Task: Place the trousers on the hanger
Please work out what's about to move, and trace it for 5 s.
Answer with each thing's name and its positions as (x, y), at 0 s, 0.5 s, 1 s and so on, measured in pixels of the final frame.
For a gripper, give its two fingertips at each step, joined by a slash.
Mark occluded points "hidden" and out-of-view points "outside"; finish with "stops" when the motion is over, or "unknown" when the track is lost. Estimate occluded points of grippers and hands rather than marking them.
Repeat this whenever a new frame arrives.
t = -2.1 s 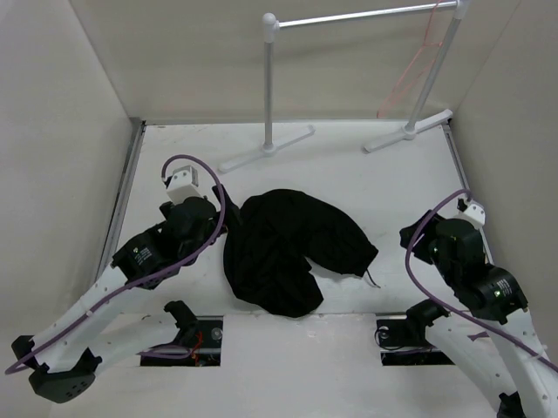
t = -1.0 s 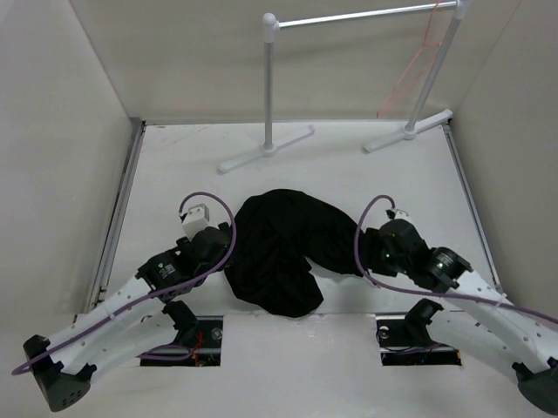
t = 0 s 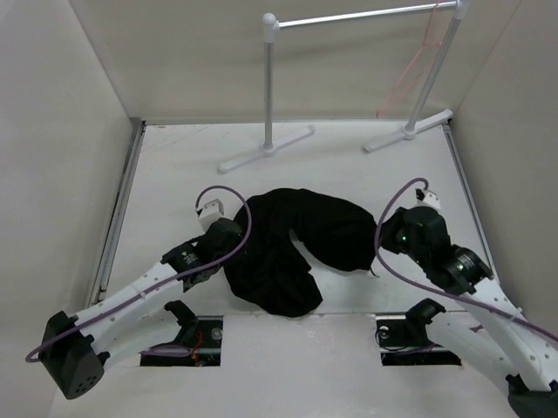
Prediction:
black trousers: (288, 244) (294, 236) (325, 256) (318, 262) (315, 258) (295, 239) (297, 247) (302, 246) (306, 215) stops
robot's left gripper: (239, 247)/(241, 246) (155, 165)/(158, 163) (172, 196)/(189, 187) (163, 276)/(172, 254) (169, 267)/(170, 263) (115, 199)/(115, 197) (66, 203)/(67, 200) (121, 201)/(122, 199) (146, 157)/(156, 143) (140, 210)/(149, 192) (149, 211)/(150, 208)
robot's right gripper: (372, 229)/(372, 229) (443, 200)/(443, 200) (431, 220)/(431, 220) (419, 227)/(419, 227) (408, 233)/(408, 233) (443, 210)/(443, 210) (523, 219)/(523, 219) (436, 193)/(436, 193) (421, 163)/(429, 174) (395, 185)/(395, 186) (409, 226)/(422, 241)

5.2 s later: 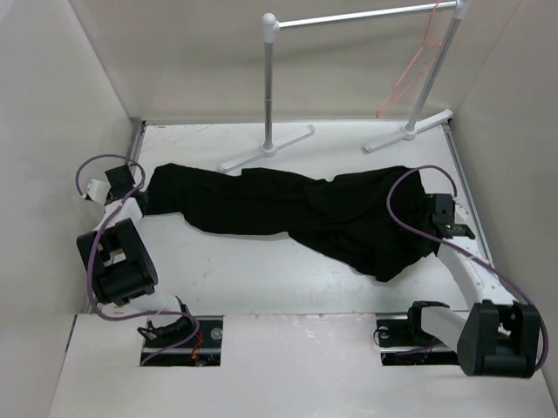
black trousers: (305, 213) (305, 213) (305, 214) (305, 228) (305, 236) (305, 236) (310, 232) (318, 224) (319, 225) (314, 216) (298, 203)
robot's left gripper: (139, 206)/(140, 203) (137, 220)/(142, 201) (155, 208)/(156, 206) (112, 228)/(113, 216) (133, 234)/(139, 215) (147, 206)/(156, 190) (148, 207)/(157, 191) (146, 205)/(149, 200) (160, 215)/(169, 202) (146, 182)/(147, 180) (63, 133)/(64, 130)
robot's right gripper: (404, 233)/(415, 245) (413, 233)/(419, 242) (393, 254)/(394, 255) (406, 246)/(414, 259) (418, 203)/(420, 205) (408, 183)/(419, 195) (403, 174)/(410, 182) (439, 147)/(439, 147) (435, 158)/(435, 158) (445, 157)/(445, 157) (485, 145)/(485, 145)

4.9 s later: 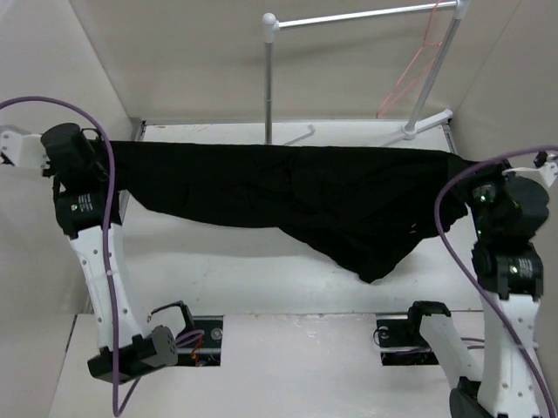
black trousers: (301, 195) (292, 223) (298, 234) (320, 187) (323, 186) (335, 186) (330, 191) (327, 193) (312, 202) (284, 218) (272, 225)
robot's left gripper: (81, 140)/(82, 137) outside (98, 141)/(100, 138) (122, 148)/(124, 146) (125, 140)/(127, 137) (181, 152)/(195, 140) (292, 232)/(316, 230) (323, 228)/(326, 228) (304, 209)/(308, 209) (279, 235)/(302, 236) (199, 256)/(214, 244)
robot's right gripper: (456, 157)/(456, 157) outside (433, 164)/(433, 164) (429, 148)/(429, 148) (432, 138)/(432, 138) (438, 127)/(438, 127) (436, 124)/(447, 143) (433, 183)/(435, 186) (419, 214)/(430, 230) (401, 214)/(408, 222) (386, 233)/(402, 245)

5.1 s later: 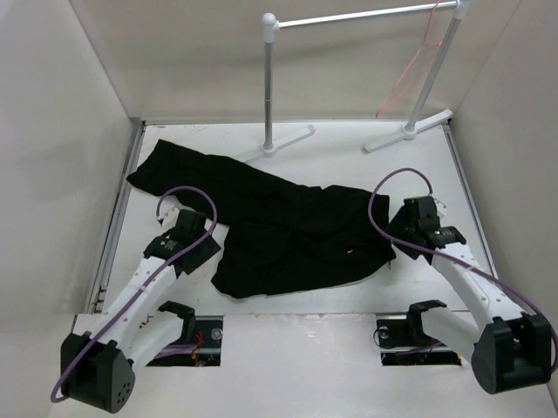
black trousers: (272, 225) (280, 221) (292, 215) (292, 215) (290, 204) (296, 211) (292, 212) (290, 214) (279, 220) (273, 223) (273, 224)
robot's left gripper: (199, 261)/(214, 249) (227, 262)/(230, 260) (228, 243)/(245, 233) (250, 249)/(252, 248) (261, 192)/(264, 191) (270, 222)/(294, 218) (238, 248)/(255, 236) (235, 210)/(237, 209) (139, 265)/(155, 248) (143, 252)/(160, 232) (150, 246)/(151, 244)
robot's right gripper: (384, 235)/(401, 247) (393, 249)/(393, 249) (428, 238)/(428, 238) (430, 236)/(430, 236) (423, 241)/(423, 241) (421, 240)/(421, 240) (414, 236)/(414, 236) (420, 234)/(420, 234) (414, 245)/(414, 245) (413, 238)/(413, 238) (418, 246)/(418, 246)

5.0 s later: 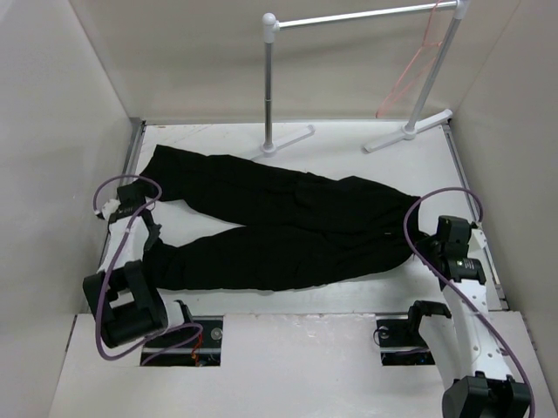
robot's left gripper: (149, 244)/(151, 242) (119, 210)/(121, 208) (114, 242)/(132, 222) (148, 239)/(165, 221) (160, 203)/(177, 184) (170, 165)/(177, 157) (167, 164)/(181, 151) (170, 161)/(179, 153) (168, 163)/(182, 150) (166, 159)/(183, 146) (168, 160)/(170, 158)
robot's right gripper: (418, 245)/(418, 245) (417, 243)/(417, 243) (416, 246)/(416, 246) (427, 254)/(427, 254) (450, 237)/(459, 260) (435, 204)/(435, 204) (430, 184)/(440, 198) (435, 199)/(446, 213) (438, 205)/(448, 217) (437, 206)/(437, 206) (442, 188)/(442, 188)

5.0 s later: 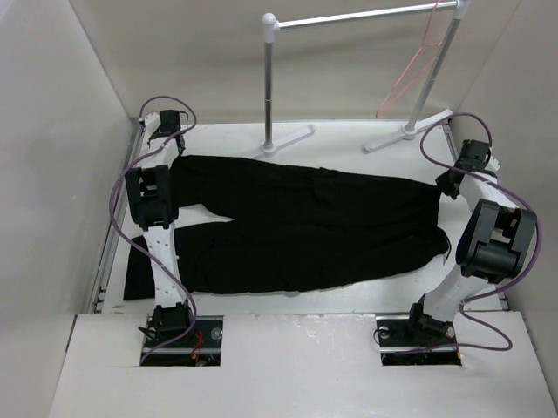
black trousers: (282, 226) (282, 220) (282, 219) (282, 219) (282, 219) (282, 218) (281, 216) (278, 214) (278, 214) (277, 208) (273, 190)
robot's left gripper: (168, 160)/(170, 158) (153, 152)/(156, 149) (156, 174)/(172, 158) (144, 250)/(148, 239) (161, 299)/(165, 285) (169, 303)/(171, 289) (142, 253)/(142, 249) (149, 253)/(150, 250) (157, 256)/(158, 252) (132, 242)/(133, 239) (123, 174)/(125, 171)
robot's right gripper: (442, 188)/(442, 188) (439, 174)/(439, 174) (428, 155)/(440, 174) (373, 204)/(376, 207) (360, 220)/(366, 223) (362, 220)/(369, 224) (386, 223)/(399, 235) (423, 249)/(432, 261) (420, 244)/(426, 253) (423, 241)/(423, 241) (428, 211)/(428, 211)

